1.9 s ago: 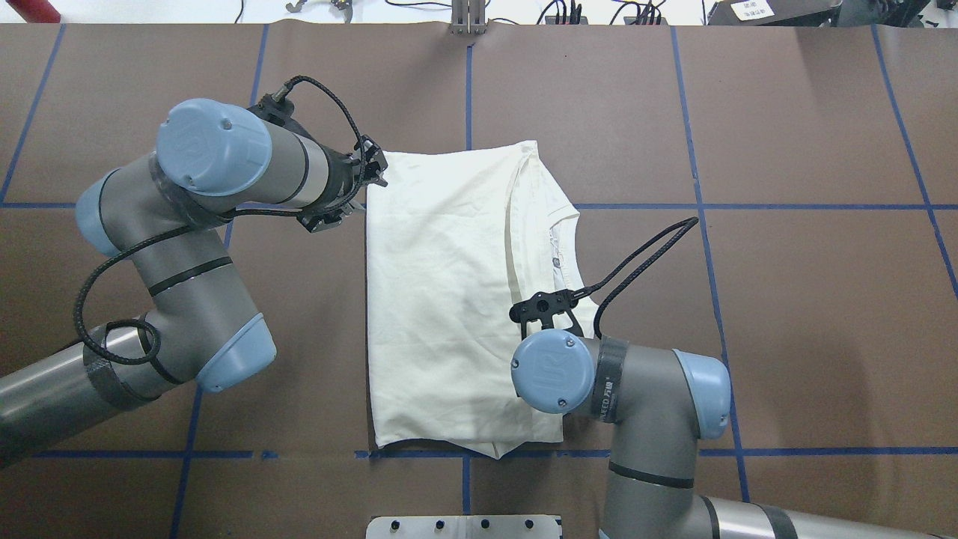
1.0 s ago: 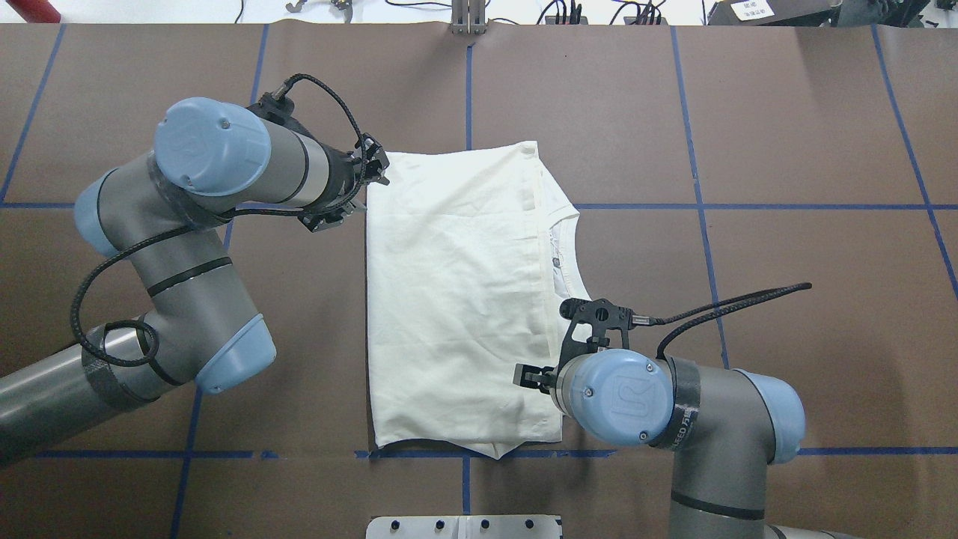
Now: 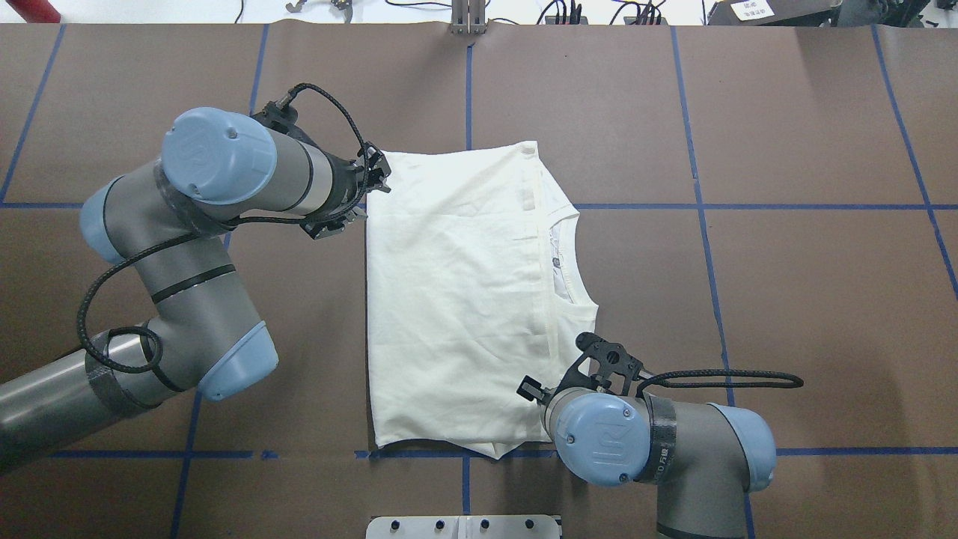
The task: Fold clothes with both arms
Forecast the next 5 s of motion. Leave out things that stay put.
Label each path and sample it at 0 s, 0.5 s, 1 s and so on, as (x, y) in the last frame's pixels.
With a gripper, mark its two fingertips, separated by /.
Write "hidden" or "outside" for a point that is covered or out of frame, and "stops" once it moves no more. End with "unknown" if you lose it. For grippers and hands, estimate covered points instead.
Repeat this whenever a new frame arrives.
white T-shirt: (472, 298) (472, 298) (472, 298) (472, 298) (472, 298) (472, 298) (472, 298) (472, 313) (474, 331) (477, 349) (475, 323)
robot's left gripper: (364, 211)/(386, 187) (364, 212)/(385, 188) (369, 243)/(391, 217) (364, 375)/(388, 347) (364, 431)/(389, 402) (363, 443)/(387, 417) (370, 456)/(391, 434) (382, 446)/(383, 445) (391, 456)/(392, 455) (380, 474)/(381, 473) (377, 361)/(377, 360)
robot's right gripper: (543, 396)/(570, 412) (555, 406)/(556, 407) (550, 404)/(552, 405) (549, 402)/(551, 403) (549, 402)/(551, 403) (549, 402)/(550, 403) (548, 402)/(550, 403) (548, 402)/(550, 403) (556, 428)/(558, 429) (570, 437)/(572, 438) (552, 339)/(554, 340)

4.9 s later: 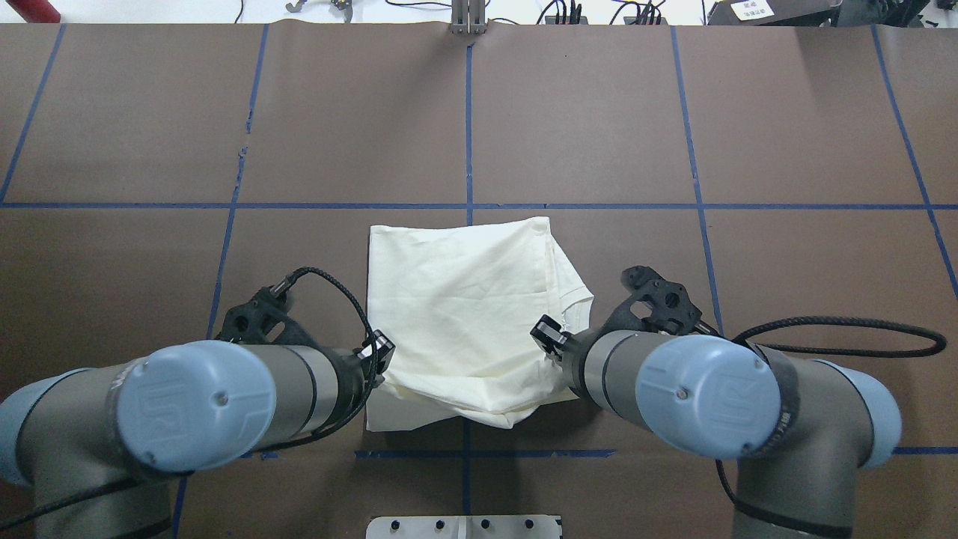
white T-shirt: (474, 325) (480, 312) (482, 299) (481, 288) (481, 284) (481, 284) (481, 284) (482, 291) (484, 298) stops
robot's left gripper: (377, 376)/(378, 376) (387, 295)/(387, 294) (388, 255)/(389, 254) (388, 232)/(389, 231) (371, 221)/(384, 210) (360, 245)/(361, 245) (387, 279)/(387, 279) (410, 347)/(410, 347) (403, 389)/(403, 389) (389, 392)/(389, 391) (367, 324)/(370, 322)
robot's right gripper: (554, 351)/(556, 352) (550, 295)/(551, 296) (540, 266)/(542, 267) (542, 252)/(544, 253) (546, 252)/(547, 253) (545, 252)/(547, 253) (543, 251)/(544, 252) (542, 251)/(544, 252) (542, 251)/(543, 252) stops

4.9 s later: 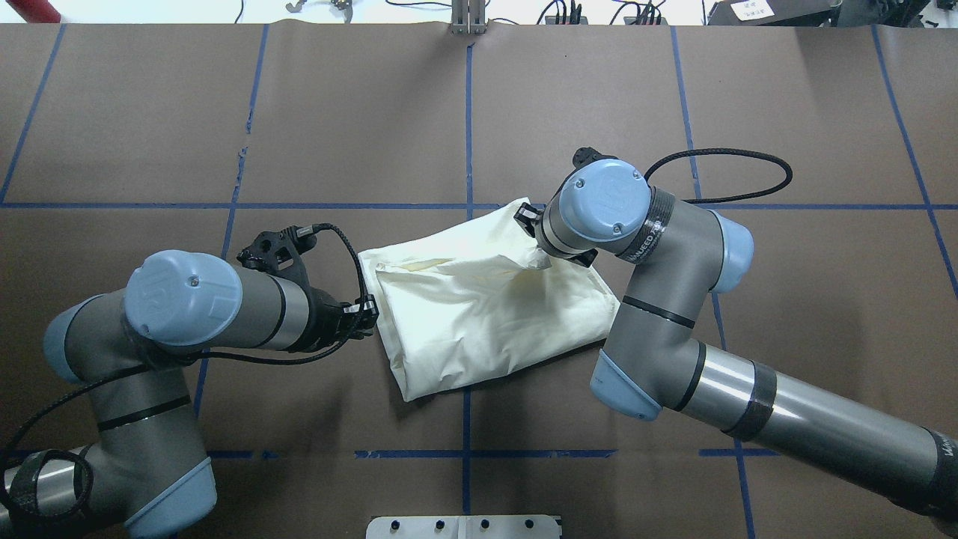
white T-shirt: (485, 301) (485, 301) (485, 301) (485, 301) (480, 293) (474, 285) (461, 271) (451, 262) stops
robot's left gripper: (367, 331)/(369, 330) (375, 305)/(386, 299) (385, 302)/(396, 296) (390, 298)/(397, 294) (386, 279)/(387, 279) (375, 267)/(375, 266) (361, 256)/(362, 255) (351, 222)/(354, 220) (353, 233)/(370, 223) (367, 275)/(367, 275) (340, 292)/(341, 291)
robot's right gripper: (543, 244)/(544, 245) (543, 243)/(544, 244) (543, 243)/(544, 244) (543, 243)/(544, 244) (540, 241)/(542, 242) (532, 229)/(533, 230) (524, 208)/(540, 218) (498, 191)/(545, 219) (499, 200)/(547, 229) (502, 203)/(551, 232) (508, 201)/(557, 230)

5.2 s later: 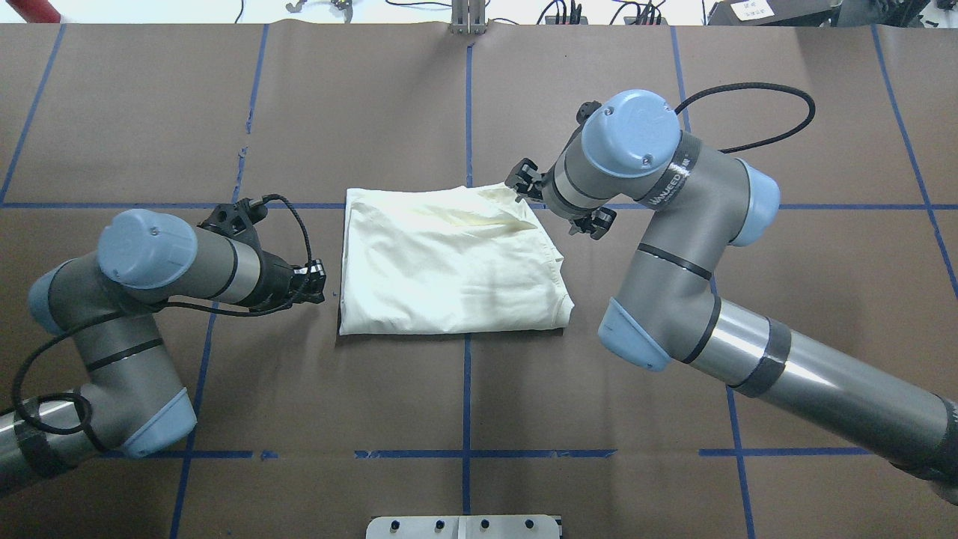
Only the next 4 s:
robot's left gripper: (322, 295)/(322, 295) (257, 268)/(258, 268) (116, 235)/(116, 235) outside outside outside outside outside outside
robot's right gripper: (522, 199)/(571, 228) (605, 201)/(657, 224) (743, 197)/(801, 207) (896, 181)/(957, 182) outside outside outside stops

